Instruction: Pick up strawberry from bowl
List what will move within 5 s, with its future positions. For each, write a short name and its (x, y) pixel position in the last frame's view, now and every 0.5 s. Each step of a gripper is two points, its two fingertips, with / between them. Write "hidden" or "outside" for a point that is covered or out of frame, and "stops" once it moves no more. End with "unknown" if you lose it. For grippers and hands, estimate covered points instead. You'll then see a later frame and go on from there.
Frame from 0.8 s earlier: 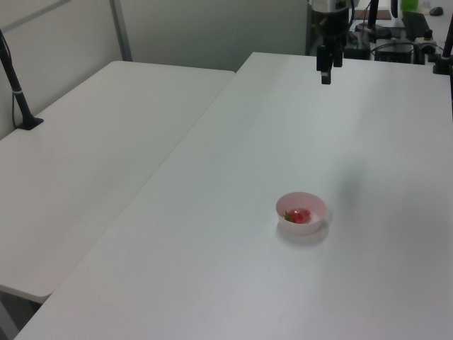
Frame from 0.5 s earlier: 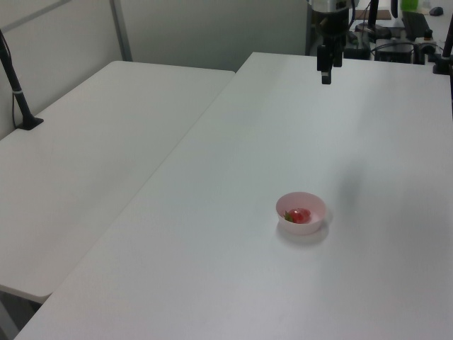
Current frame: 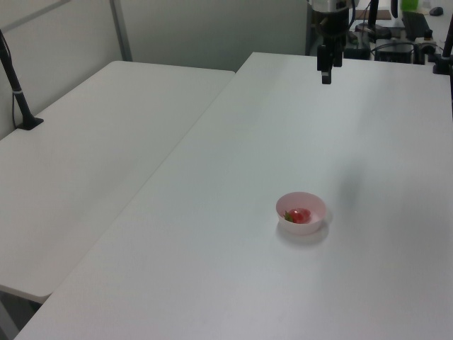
red strawberry: (299, 216) (299, 216) (299, 216) (299, 216) (299, 216) (299, 219) (296, 217) (294, 165) (299, 104) (302, 125) (304, 144)
gripper: (337, 68)/(327, 84) (327, 86)/(321, 104) (294, 155)/(299, 178) (292, 181)/(307, 203) (293, 205)/(310, 226) (296, 214)/(308, 229) (296, 216)/(304, 226) (291, 168)/(298, 178) (301, 103)/(302, 110) (312, 115)/(311, 122) (308, 145)/(307, 155)

